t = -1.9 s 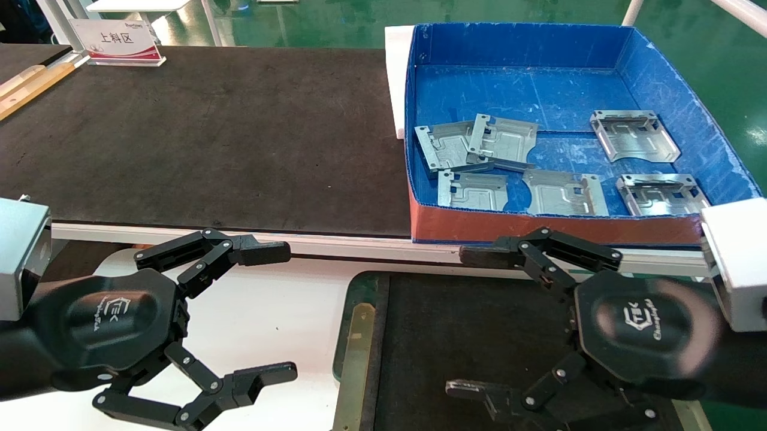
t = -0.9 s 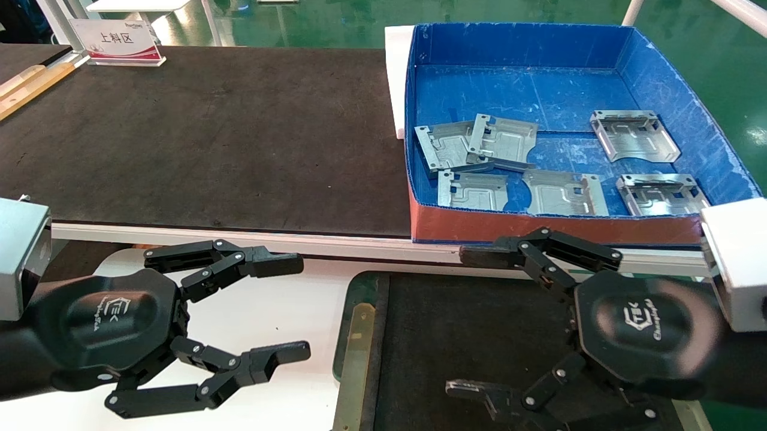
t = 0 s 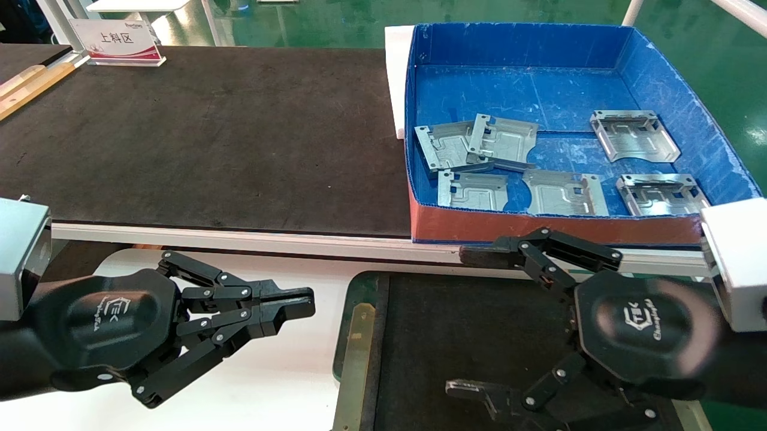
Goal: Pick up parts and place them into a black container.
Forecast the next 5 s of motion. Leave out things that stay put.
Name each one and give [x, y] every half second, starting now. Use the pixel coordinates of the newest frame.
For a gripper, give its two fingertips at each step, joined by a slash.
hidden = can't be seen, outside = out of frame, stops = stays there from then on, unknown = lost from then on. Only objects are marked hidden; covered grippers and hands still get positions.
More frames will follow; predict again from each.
left gripper: [314, 298]/[314, 306] [314, 298]/[314, 306] [312, 281]/[315, 324] [304, 271]/[309, 340] [296, 261]/[302, 356] [289, 251]/[296, 371] stops
right gripper: [461, 255]/[447, 388] [461, 255]/[447, 388] [461, 255]/[447, 388] [507, 192]/[480, 293] [552, 129]/[513, 197] [598, 66]/[545, 102] [647, 74]/[586, 93] [659, 107]/[597, 116] [648, 126]/[590, 133] [636, 132]/[590, 137] [626, 136]/[592, 140]

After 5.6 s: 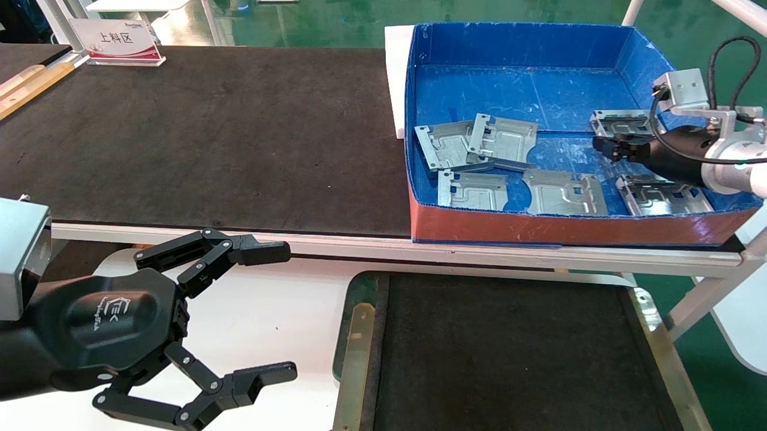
stamped metal bracket: [634, 135] [629, 132] [628, 126] [630, 86] [557, 89] [508, 121] [457, 207] [437, 332] [430, 385] [436, 384] [435, 353]
right gripper: [614, 140]/[594, 142] [604, 138]/[599, 140] [605, 133]/[600, 135] [605, 97]/[602, 99] [543, 102]/[541, 105] [501, 125]/[500, 129] [454, 219]/[453, 226] [430, 354]/[429, 363] [422, 416]/[421, 420] [426, 412]/[425, 418] [423, 377]/[421, 382]

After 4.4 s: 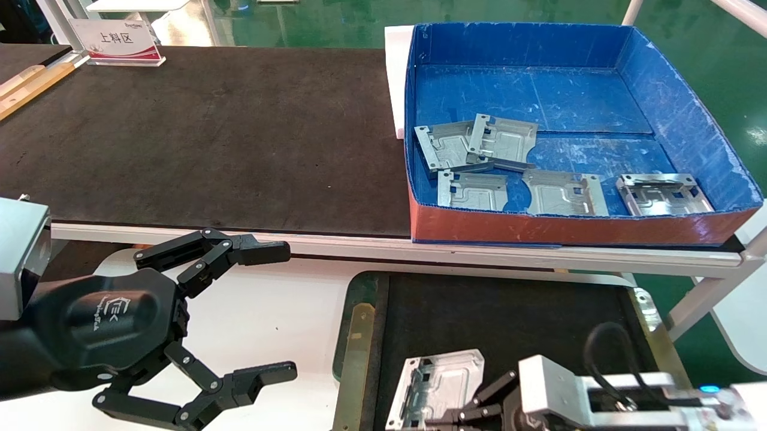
stamped metal bracket: [436, 390] [436, 357] [429, 339] [428, 323] [423, 322] [421, 326] [421, 333] stops
right gripper: [427, 420]/[425, 426] [424, 381]/[423, 385] [416, 364]/[415, 369] [412, 348]/[412, 353] [410, 348]/[410, 353] [411, 350]/[411, 356] [414, 352]/[414, 362] [422, 342]/[422, 363] [429, 308]/[429, 357] [438, 246]/[437, 321] [458, 154]/[439, 236]

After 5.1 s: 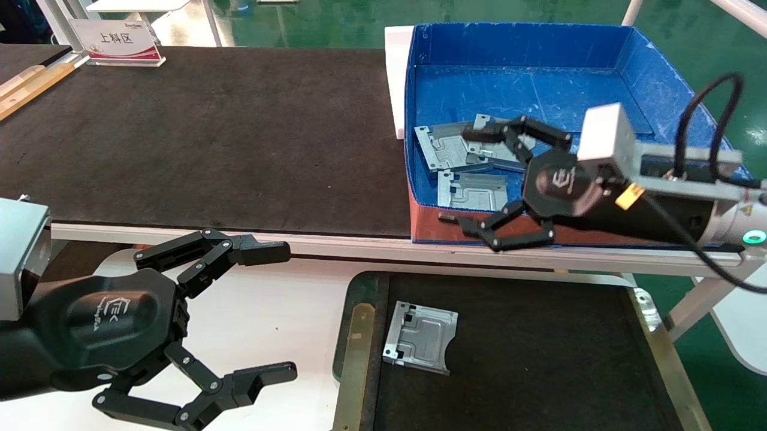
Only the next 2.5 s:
right gripper: [463, 134]/[439, 217] [463, 141]/[439, 224] [466, 163]/[442, 253] [469, 184]/[446, 283] [464, 224]/[446, 344] [459, 263]/[446, 405]

